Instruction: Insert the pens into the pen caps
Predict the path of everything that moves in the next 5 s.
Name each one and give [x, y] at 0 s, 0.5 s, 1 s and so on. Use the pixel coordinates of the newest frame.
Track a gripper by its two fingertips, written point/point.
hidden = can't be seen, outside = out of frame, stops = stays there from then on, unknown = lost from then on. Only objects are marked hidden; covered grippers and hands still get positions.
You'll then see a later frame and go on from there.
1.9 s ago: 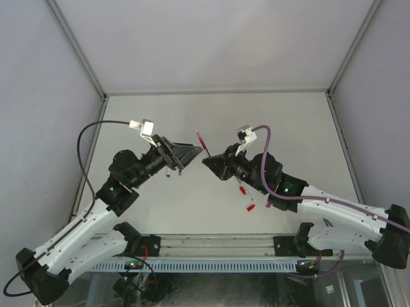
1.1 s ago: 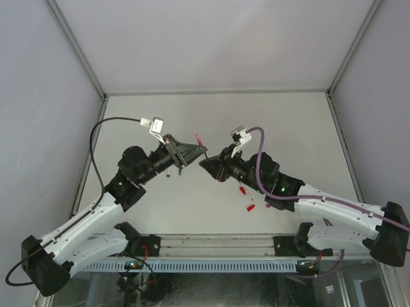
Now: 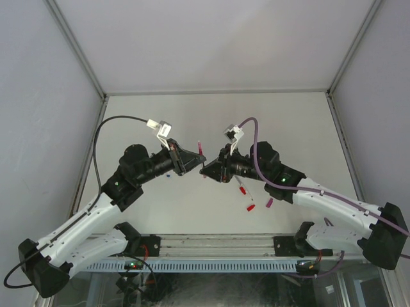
red gel pen: [202, 159] [201, 160] [201, 154] [202, 153] [194, 152] [185, 152] [176, 152] [169, 152] [162, 152] [156, 152] [161, 154]
robot's left gripper: [205, 158]/[205, 158] [203, 156]/[206, 158] [204, 155]/[207, 156] [207, 156]/[207, 156] [204, 159]/[204, 159] [194, 162]/[194, 162] [179, 154]/[179, 154] [163, 145]/[163, 145] [162, 150]/[162, 150] [157, 153]/[157, 153] [164, 156]/[164, 156]
robot's right gripper: [200, 171]/[201, 170] [200, 171]/[200, 171] [200, 166]/[200, 166] [201, 164]/[202, 164] [203, 166]/[208, 162] [219, 166]/[229, 161] [231, 159]/[242, 157] [239, 161]/[250, 159] [250, 160]/[262, 160] [254, 171]/[265, 171] [251, 174]/[261, 173]

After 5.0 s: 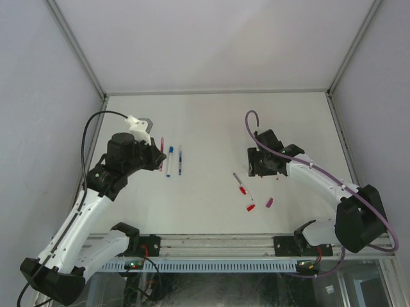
red gel pen: [161, 154] [163, 155] [166, 156] [167, 157] [166, 156] [164, 154] [162, 153] [172, 156] [195, 165] [206, 171] [209, 175]
clear pen cap: [247, 169] [247, 169] [247, 169] [247, 169] [247, 168] [245, 162] [243, 156] [237, 154] [226, 155] [222, 153] [220, 150]
robot's left gripper: [164, 156]/[164, 156] [166, 157]/[166, 157] [169, 158]/[169, 158] [169, 158]/[169, 158] [169, 158]/[169, 158] [165, 154]/[166, 154] [163, 154]/[163, 154] [178, 158]/[178, 158] [204, 168]/[204, 168] [210, 174]/[210, 174] [212, 178]/[212, 178]
robot's right gripper: [251, 173]/[261, 173] [243, 166]/[252, 164] [243, 165]/[249, 163] [244, 171]/[249, 169] [246, 170]/[248, 169] [250, 164]/[250, 164] [244, 155]/[244, 155] [241, 154]/[241, 154] [226, 156]/[226, 156] [223, 152]/[223, 152] [220, 151]/[220, 151]

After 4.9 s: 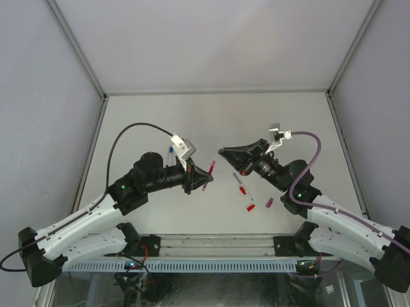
clear pen cap: [220, 150] [218, 153] [217, 154] [215, 157] [213, 157] [212, 152] [213, 153] [215, 157] [217, 160] [215, 161] [211, 163]
robot's right gripper: [220, 150]/[220, 150] [217, 153]/[217, 153] [216, 155]/[216, 155] [215, 158]/[215, 158] [213, 158]/[213, 158] [212, 163]/[215, 159] [226, 158]/[231, 150] [219, 159]/[221, 149] [214, 162]/[215, 156] [211, 160]/[211, 160] [207, 163]/[207, 163]

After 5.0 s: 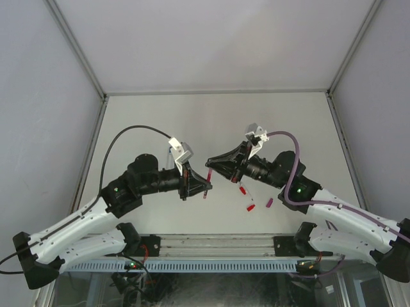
red gel pen: [208, 183] [202, 188] [198, 194] [198, 196] [197, 198] [196, 203] [200, 192] [203, 169] [198, 165] [192, 161] [190, 159]
clear pen cap: [210, 164] [205, 168] [201, 174] [201, 178] [201, 180] [200, 186] [205, 174] [203, 152] [200, 149] hidden hidden
robot's left gripper: [211, 185]/[211, 185] [205, 188]/[205, 188] [201, 195]/[201, 195] [200, 197]/[200, 198] [199, 198]/[199, 198] [198, 205]/[198, 205] [204, 197]/[204, 197] [206, 170]/[206, 170] [200, 167]/[200, 167] [193, 160]/[193, 160] [192, 159]/[192, 159]
robot's right gripper: [206, 163]/[207, 163] [201, 169]/[201, 169] [195, 178]/[195, 178] [197, 181]/[197, 181] [197, 183]/[197, 183] [196, 192]/[196, 192] [204, 180]/[204, 180] [214, 189]/[220, 180] [228, 176]/[244, 169] [235, 178]/[254, 172] [239, 180]/[260, 177]

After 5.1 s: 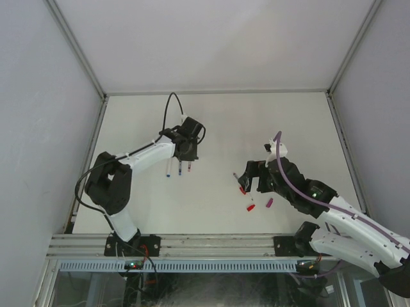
robot's left gripper: [191, 160]/[191, 160] [191, 161]/[191, 161] [189, 162]/[190, 162] [188, 162]/[190, 162] [188, 162]/[190, 162] [189, 164]/[191, 164] [189, 165]/[192, 164] [183, 166]/[190, 165] [176, 143]/[185, 143] [160, 138]/[173, 139] [148, 146]/[160, 145]

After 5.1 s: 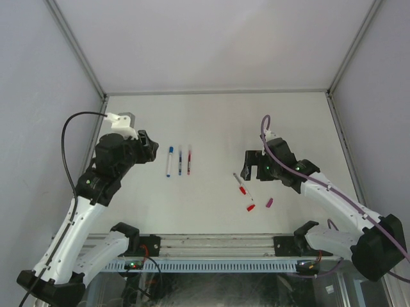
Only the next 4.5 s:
thin white pen with grey end: [243, 187] [243, 187] [243, 187] [243, 187] [243, 187] [243, 187] [243, 187] [246, 183] [250, 177] [252, 171]
robot's right gripper: [242, 174]/[263, 174] [243, 172]/[264, 172] [246, 171]/[262, 170] [243, 180]/[250, 179] [238, 180]/[243, 178] [236, 180]/[241, 178] [238, 180]/[242, 179] [240, 179]/[241, 179] [247, 173]/[247, 173] [249, 161]/[250, 160]

